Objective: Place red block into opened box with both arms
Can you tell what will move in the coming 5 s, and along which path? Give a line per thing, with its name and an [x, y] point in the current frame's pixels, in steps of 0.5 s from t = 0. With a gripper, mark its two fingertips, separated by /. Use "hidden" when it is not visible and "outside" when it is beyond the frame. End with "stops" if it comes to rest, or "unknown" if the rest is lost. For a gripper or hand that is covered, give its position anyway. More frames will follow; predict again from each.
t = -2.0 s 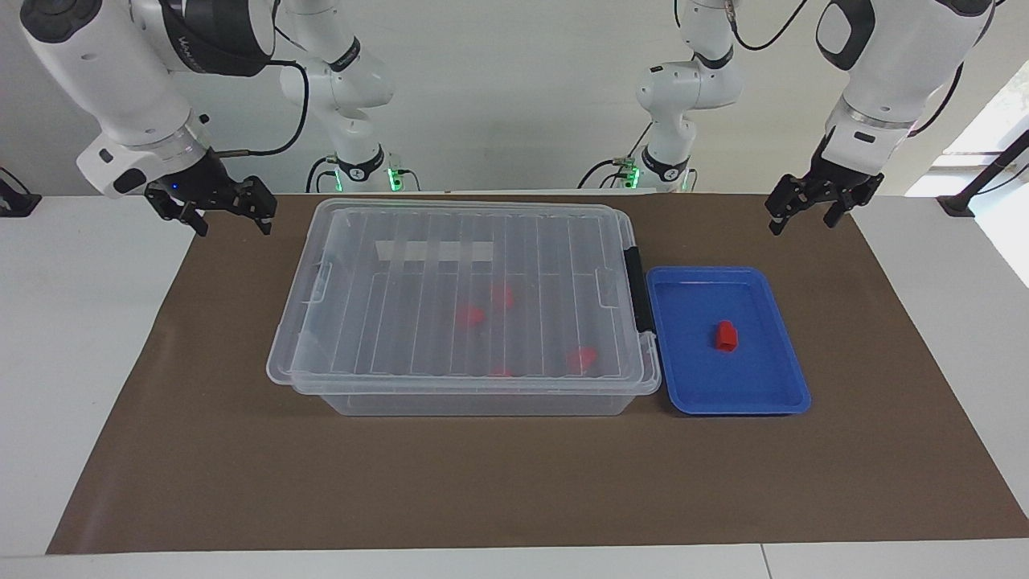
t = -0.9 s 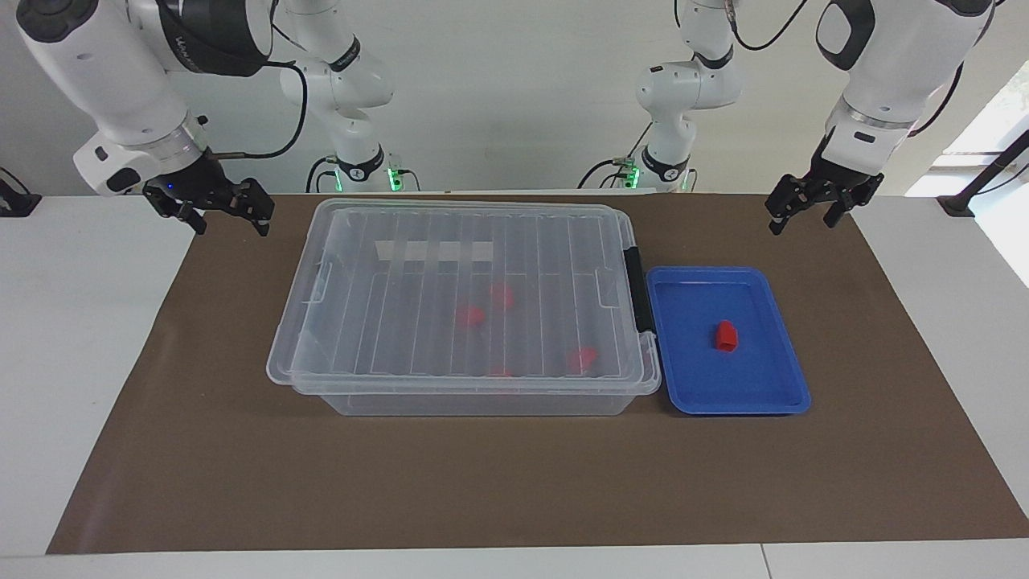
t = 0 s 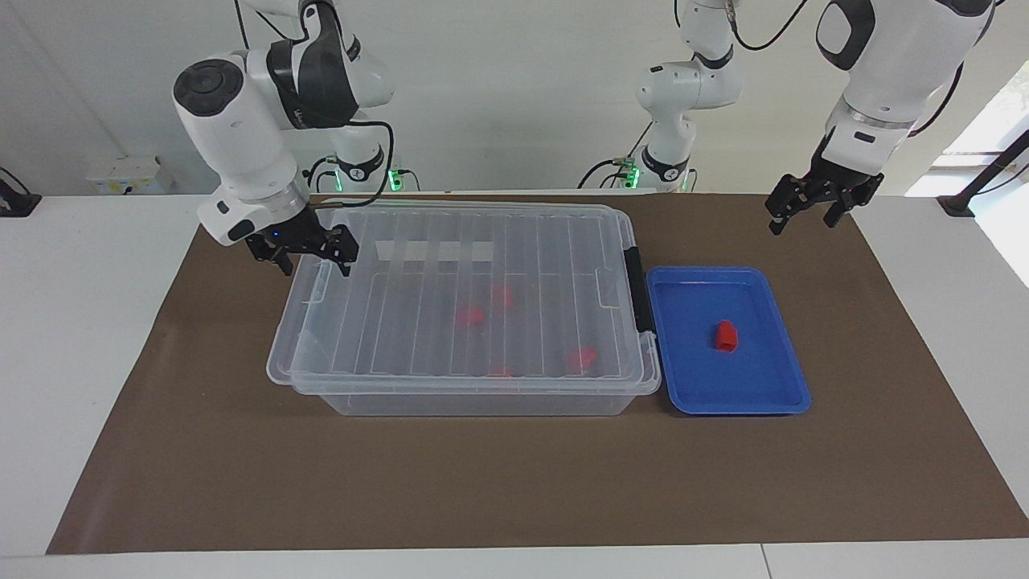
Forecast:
clear plastic box lid: [465, 289] [465, 289] [465, 289] [461, 289] [441, 289] [416, 289] [401, 289] [382, 288] [367, 288] [357, 288] [354, 288]
robot's left gripper: [780, 229]/[831, 221] [780, 229]/[831, 221] [780, 229]/[831, 221] [780, 229]/[831, 221] [780, 229]/[831, 221] [780, 229]/[831, 221] [780, 229]/[831, 221] [780, 237]/[830, 229] [755, 286]/[802, 281] [725, 329]/[768, 327] [714, 335]/[753, 335]
robot's right gripper: [292, 272]/[345, 273] [286, 277]/[337, 276] [277, 275]/[328, 273] [256, 274]/[306, 272] [238, 275]/[289, 272] [208, 277]/[260, 272] [189, 277]/[242, 271] [175, 276]/[228, 269] [161, 274]/[214, 266] [149, 273]/[203, 265] [148, 273]/[202, 265]

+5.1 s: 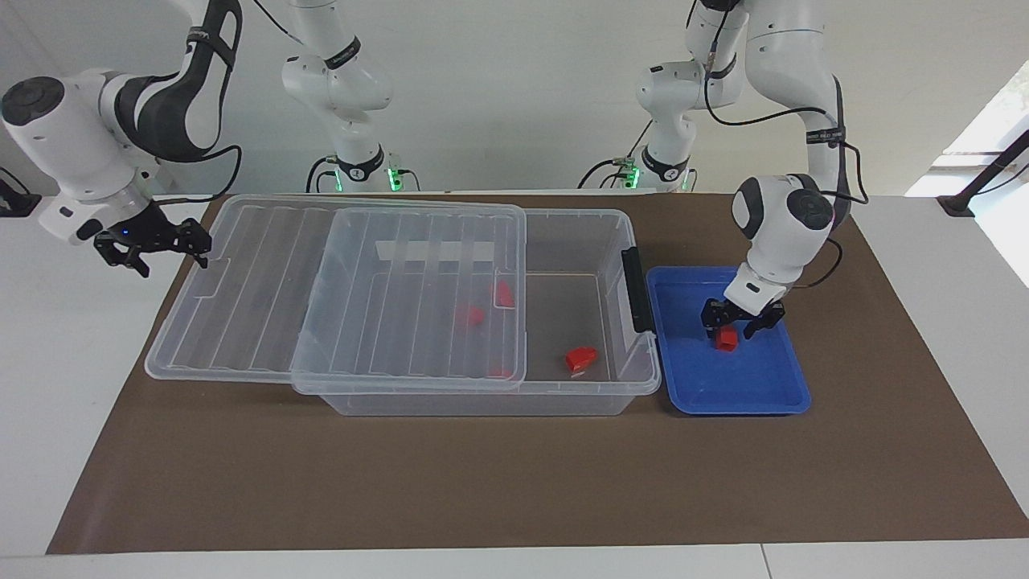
red block: [727, 336] [741, 322] [713, 295] [646, 281] [589, 293] [574, 308] [579, 310] [588, 315] stops
robot's left gripper: [715, 336]/[744, 336] [731, 326]/[747, 326] [713, 290]/[731, 289] [625, 279]/[642, 276] [577, 294]/[593, 291] [563, 307]/[578, 304] [557, 313]/[585, 308] [556, 301]/[597, 294] [572, 273]/[617, 264] [634, 259]/[681, 251] [720, 274]/[768, 267]
robot's right gripper: [147, 271]/[201, 263] [169, 259]/[228, 251] [227, 239]/[285, 234] [241, 231]/[299, 229] [238, 230]/[295, 230] [236, 227]/[293, 228] [236, 224]/[293, 225] [232, 224]/[289, 226] [231, 224]/[288, 226] [220, 223]/[277, 225] [214, 227]/[271, 229]

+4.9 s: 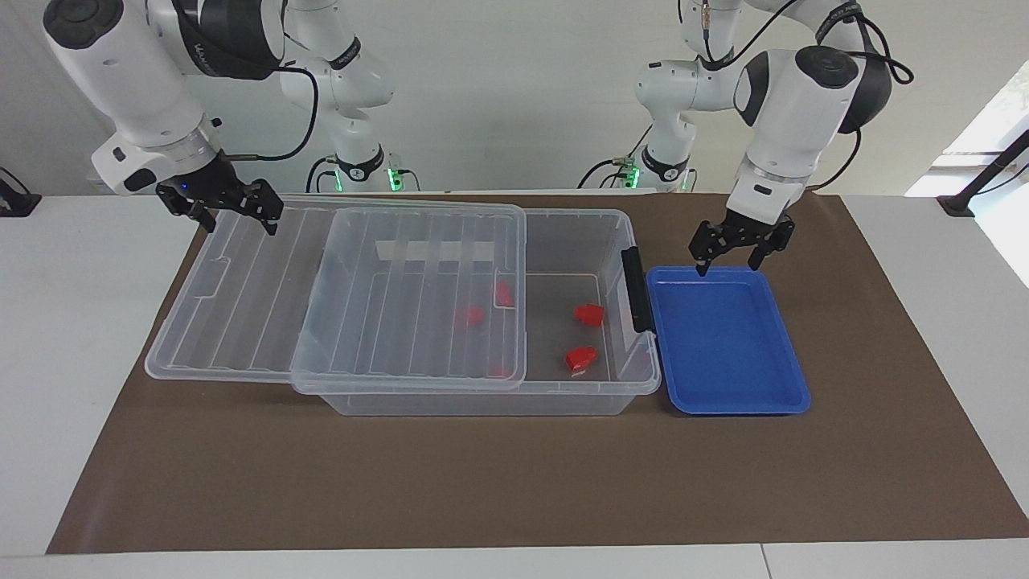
clear plastic box lid: [354, 288] [354, 288] [354, 288] [354, 288] [354, 288] [354, 288] [354, 288] [355, 288] [362, 288] [388, 289] [411, 289]
robot's left gripper: [702, 272]/[750, 266] [755, 273]/[805, 264] [773, 270]/[822, 261] [771, 267]/[820, 258] stops
robot's right gripper: [214, 226]/[271, 229] [211, 226]/[269, 228] [205, 213]/[264, 215] [205, 213]/[263, 216] [192, 226]/[240, 226] [181, 250]/[182, 249] [166, 276]/[166, 276] [182, 284]/[182, 284] [187, 284]/[188, 284] [218, 289]/[219, 289] [243, 288]/[244, 288]

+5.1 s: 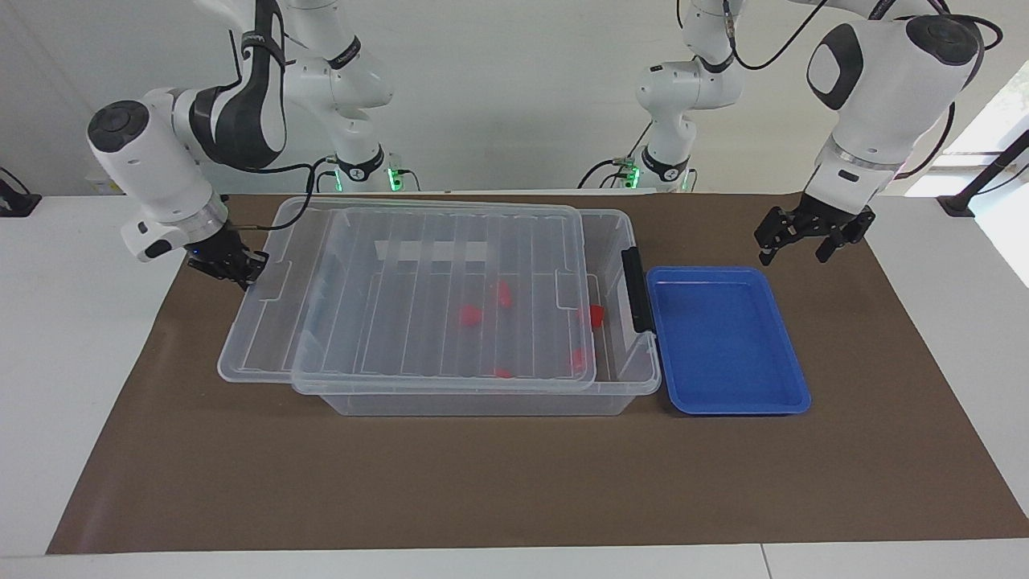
clear plastic box lid: [416, 289] [429, 289] [446, 289] [455, 289] [466, 289] stops
robot's right gripper: [249, 288]/[250, 288] [266, 288]/[266, 288] [280, 288]/[280, 288] [290, 286]/[291, 286] [298, 285]/[298, 285] [298, 285]/[299, 285] [296, 284]/[297, 284] [272, 241]/[273, 241] [246, 226]/[252, 227] [228, 226]/[277, 230] [224, 225]/[278, 229]

